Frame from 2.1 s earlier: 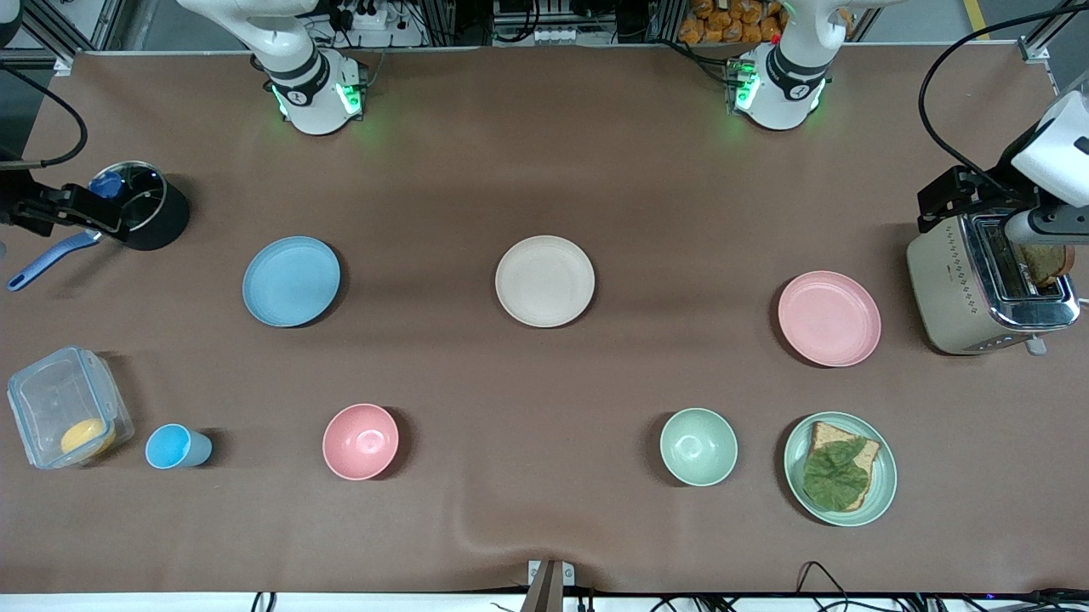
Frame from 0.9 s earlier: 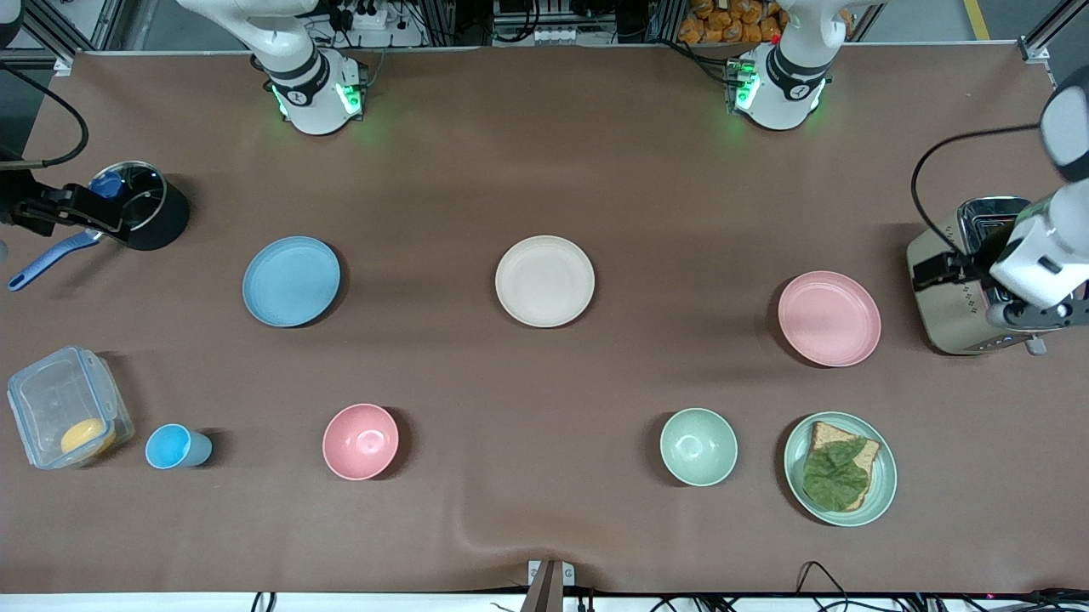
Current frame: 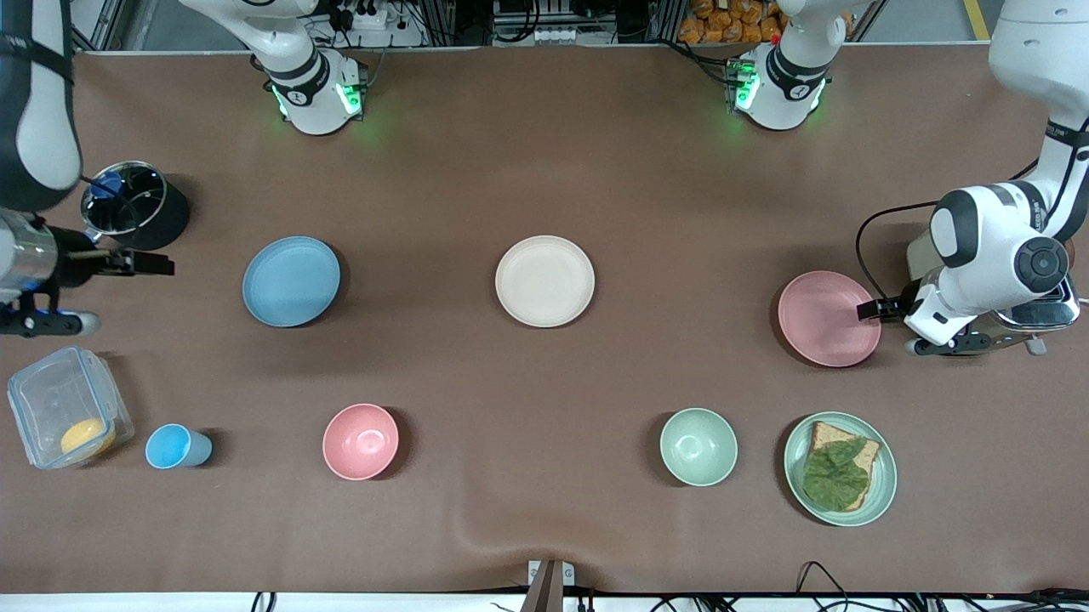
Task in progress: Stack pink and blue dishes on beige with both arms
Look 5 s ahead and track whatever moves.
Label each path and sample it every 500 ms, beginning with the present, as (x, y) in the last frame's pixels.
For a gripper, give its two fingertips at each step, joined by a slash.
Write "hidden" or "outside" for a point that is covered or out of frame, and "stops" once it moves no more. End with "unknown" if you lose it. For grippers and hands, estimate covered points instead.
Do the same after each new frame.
pink plate: (829, 318) (829, 318) (829, 318) (828, 326) (803, 334) (719, 333) (653, 315) (588, 297) (543, 283) stops
blue plate: (291, 280) (291, 280) (291, 280) (291, 280) (291, 280) (294, 280) (299, 279) (303, 278) (308, 277) (315, 276) (327, 275)
robot's left gripper: (862, 317)/(905, 312) (859, 316)/(894, 312) (861, 316)/(885, 313) (874, 321)/(877, 321) (858, 333)/(861, 333) (773, 332)/(776, 332) (596, 282)/(599, 281) (584, 279)/(587, 279) (588, 267)/(590, 266) stops
robot's right gripper: (115, 268)/(172, 269) (160, 292)/(209, 288) (189, 295)/(231, 286) (212, 292)/(250, 282) (230, 291)/(263, 284) (251, 288)/(257, 287) (249, 287)/(250, 286) (243, 284)/(245, 283) (260, 281)/(262, 280) (264, 279)/(265, 278) (271, 279)/(273, 279)

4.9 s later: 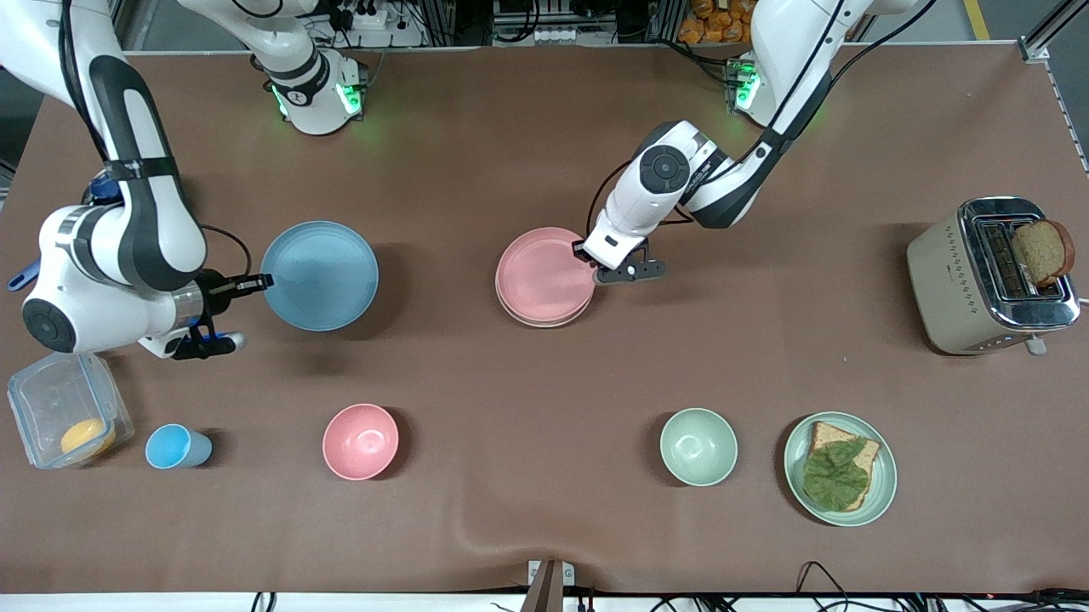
blue plate: (320, 275) (347, 274) (374, 273) (401, 272) (477, 252) (525, 260) (538, 269) (546, 272) stops
robot's left gripper: (591, 262)/(593, 262) (589, 262)/(591, 262) (574, 271)/(600, 267) (658, 294)/(710, 277) (764, 296)/(829, 285) (849, 264)/(921, 260) (893, 224)/(968, 221) (917, 201)/(991, 194) (910, 191)/(983, 185) (899, 193)/(973, 188) (899, 196)/(972, 192)
robot's right gripper: (268, 279)/(270, 279) (279, 280)/(281, 279) (292, 279)/(294, 279) (351, 270)/(353, 270) (427, 254)/(429, 254) (476, 264)/(478, 263) (491, 271)/(493, 270) (499, 273)/(501, 273) (491, 284)/(516, 280) (408, 305)/(448, 303) (275, 329)/(323, 327)

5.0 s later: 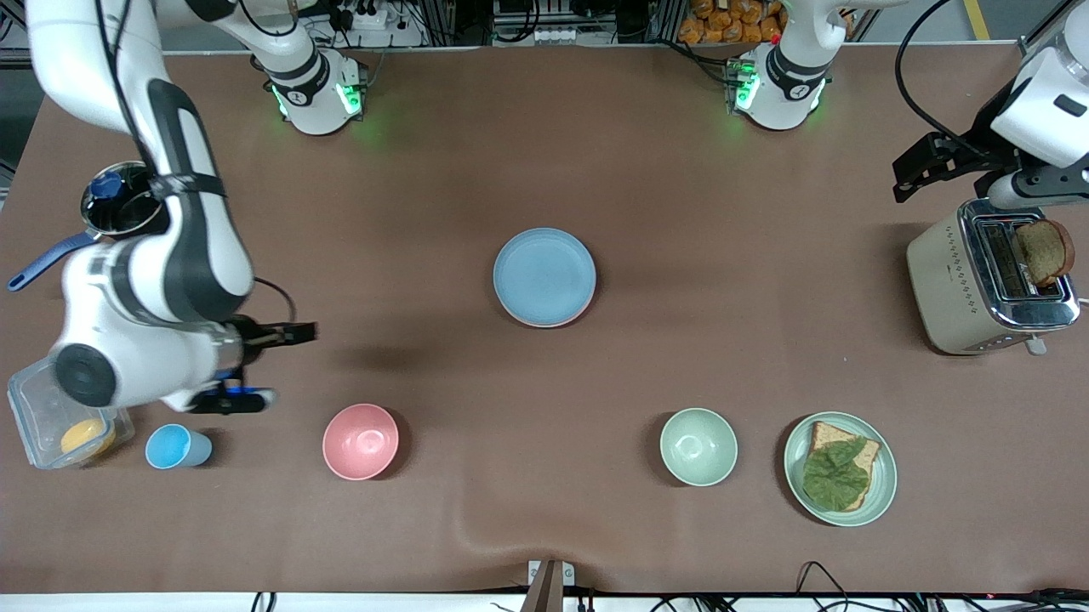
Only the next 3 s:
robot's left gripper: (900, 196)/(973, 192) (903, 195)/(977, 190) (908, 195)/(982, 190) (919, 185)/(996, 179) stops
robot's right gripper: (267, 329)/(316, 327) (162, 319)/(220, 315) (78, 255)/(143, 257) (65, 250)/(131, 253) (70, 251)/(136, 254) stops

